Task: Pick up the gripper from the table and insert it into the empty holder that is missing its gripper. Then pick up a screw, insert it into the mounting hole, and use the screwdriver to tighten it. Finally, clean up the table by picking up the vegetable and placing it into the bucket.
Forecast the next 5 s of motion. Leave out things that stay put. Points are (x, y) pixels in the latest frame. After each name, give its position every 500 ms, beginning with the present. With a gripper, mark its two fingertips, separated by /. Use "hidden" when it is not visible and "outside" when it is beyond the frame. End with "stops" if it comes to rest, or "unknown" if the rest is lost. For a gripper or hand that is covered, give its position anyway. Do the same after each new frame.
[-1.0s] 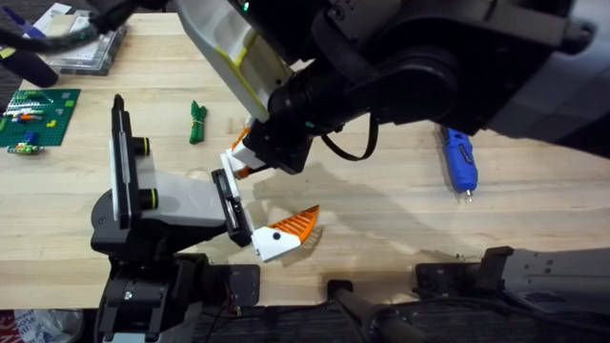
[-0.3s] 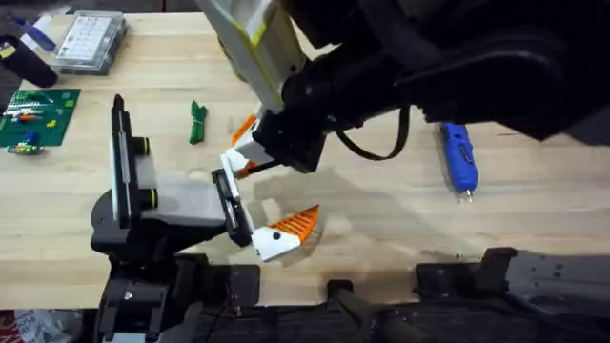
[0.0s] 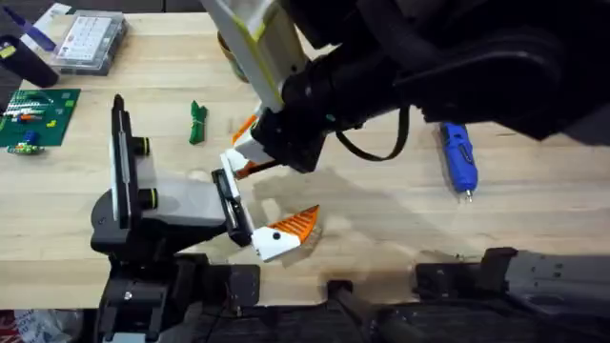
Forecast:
left gripper: (319, 205)/(292, 146) (319, 204)/(292, 146) (319, 205)/(292, 146) (319, 204)/(292, 146) (319, 203)/(292, 146) (318, 203)/(292, 146) (318, 203)/(292, 146) (318, 203)/(292, 146) (318, 203)/(292, 146) (316, 198)/(294, 151) (313, 191)/(297, 159)
right gripper: (234, 178)/(232, 144) (234, 179)/(231, 147) (234, 179)/(230, 150) (234, 179)/(232, 151) (234, 180)/(233, 153) (233, 180)/(235, 155) (232, 179)/(236, 155) (229, 178)/(238, 153) (226, 177)/(239, 150) stops

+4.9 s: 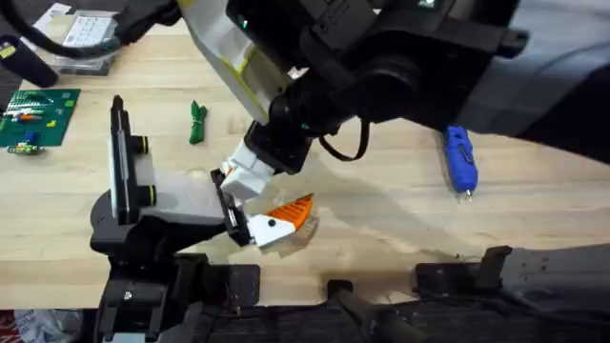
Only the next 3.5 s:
white and orange gripper finger: (260, 161) (264, 170) (268, 178) (268, 178) (268, 178) (268, 178) (264, 173) (248, 157)
left gripper: (314, 192)/(296, 157) (310, 185)/(300, 166) (306, 177)/(304, 174) (306, 177)/(304, 174) (306, 177)/(304, 174) (306, 177)/(304, 174) (303, 172)/(300, 168) (293, 153)/(285, 145)
right gripper: (224, 176)/(240, 149) (224, 176)/(241, 148) (225, 175)/(242, 147) (225, 175)/(242, 147) (225, 175)/(242, 147) (225, 175)/(242, 147) (239, 164)/(265, 128) (296, 131)/(335, 85)

